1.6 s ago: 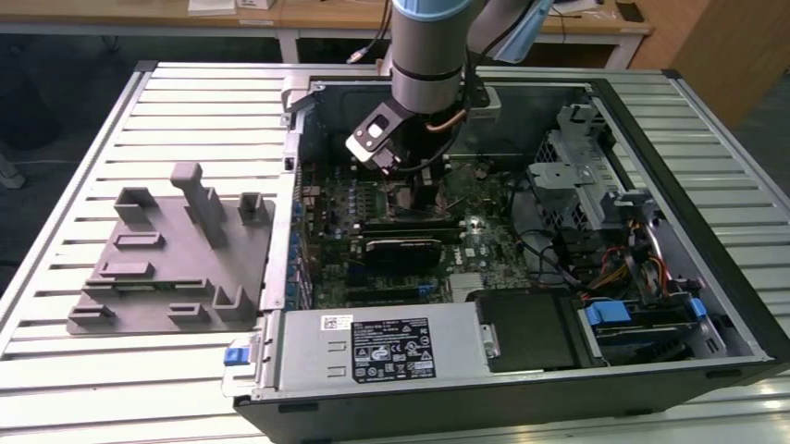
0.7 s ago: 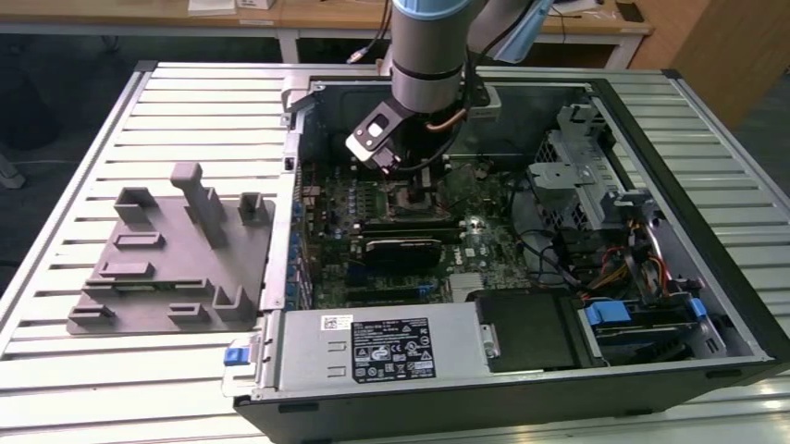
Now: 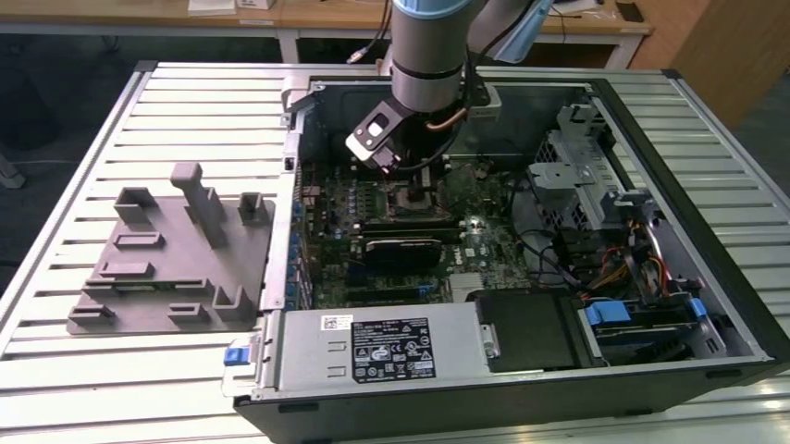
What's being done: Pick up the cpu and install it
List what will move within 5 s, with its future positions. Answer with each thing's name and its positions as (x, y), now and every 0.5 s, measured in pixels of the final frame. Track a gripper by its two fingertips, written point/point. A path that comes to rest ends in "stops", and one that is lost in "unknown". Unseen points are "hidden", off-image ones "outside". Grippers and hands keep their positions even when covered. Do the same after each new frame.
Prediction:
gripper: (415, 203)/(415, 203) (413, 203)/(413, 203) (413, 204)/(413, 204) (413, 205)/(413, 205) (413, 205)/(413, 204) (414, 201)/(414, 201) (415, 194)/(415, 194) (416, 186)/(416, 186) stops

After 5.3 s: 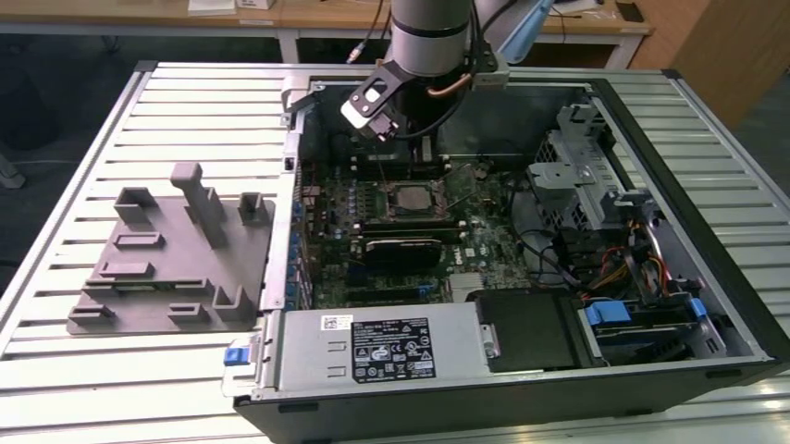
gripper: (417, 184)/(417, 183) (417, 180)/(417, 180) (418, 175)/(418, 175) (418, 173)/(418, 173) (418, 173)/(418, 173) (419, 173)/(419, 173) (425, 173)/(425, 173) (431, 173)/(431, 173) (437, 173)/(437, 173) (442, 173)/(441, 173) (445, 173)/(445, 173)

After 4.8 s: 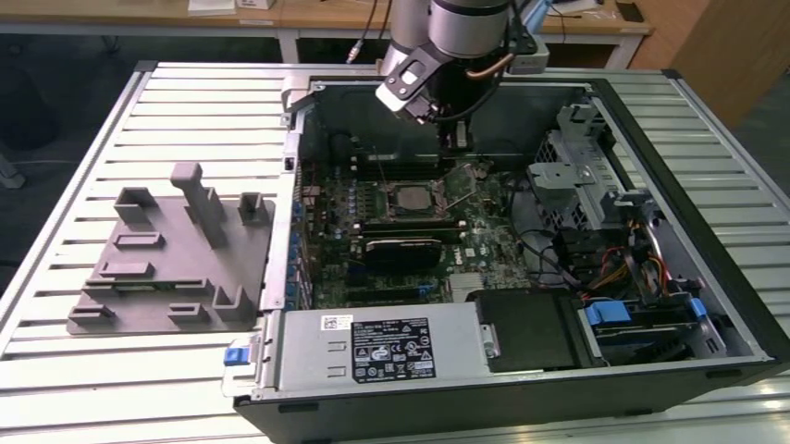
gripper: (444, 173)/(444, 173) (448, 173)/(447, 172) (452, 173)/(452, 172) (461, 173)/(461, 172) (467, 172)/(467, 172) (474, 172)/(474, 172) (480, 172)/(480, 172) (485, 172)/(485, 172) stops

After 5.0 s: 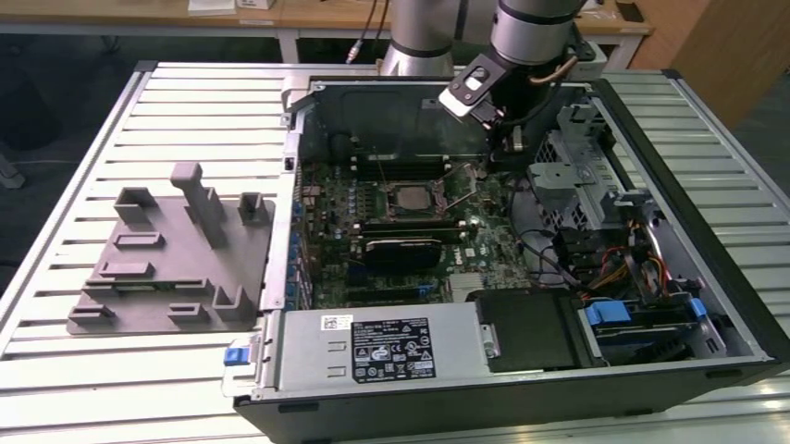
gripper: (489, 174)/(489, 174) (488, 177)/(488, 177) (488, 179)/(488, 179) (488, 179)/(488, 179) (487, 181)/(487, 181) (486, 184)/(486, 184) (486, 185)/(485, 185) (483, 185)/(483, 185) (478, 186)/(477, 185) (471, 186)/(471, 186) (467, 186)/(467, 186)

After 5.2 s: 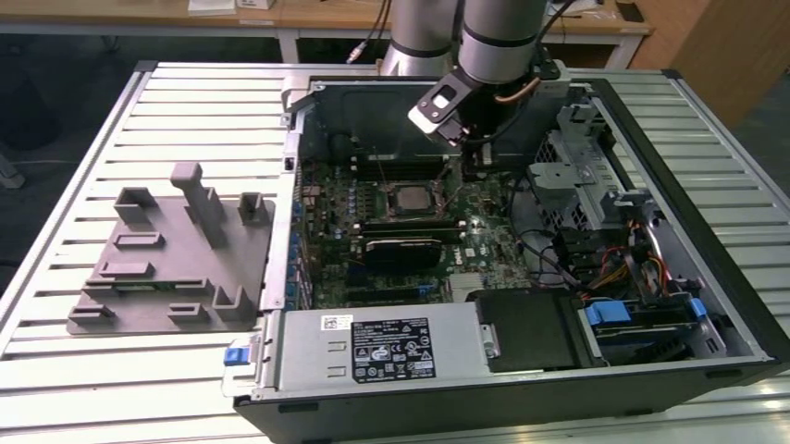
metal CPU socket retention bracket: (448, 183) (445, 182) (442, 181) (438, 180) (428, 187) (413, 197) stops
gripper: (466, 186)/(466, 186) (461, 186)/(461, 186) (457, 186)/(457, 186) (452, 186)/(452, 186) (447, 186)/(447, 186) (442, 187)/(441, 186) (435, 187)/(435, 187) (430, 187)/(430, 187) (425, 189)/(425, 189) (419, 191)/(419, 191) (417, 193)/(417, 192)

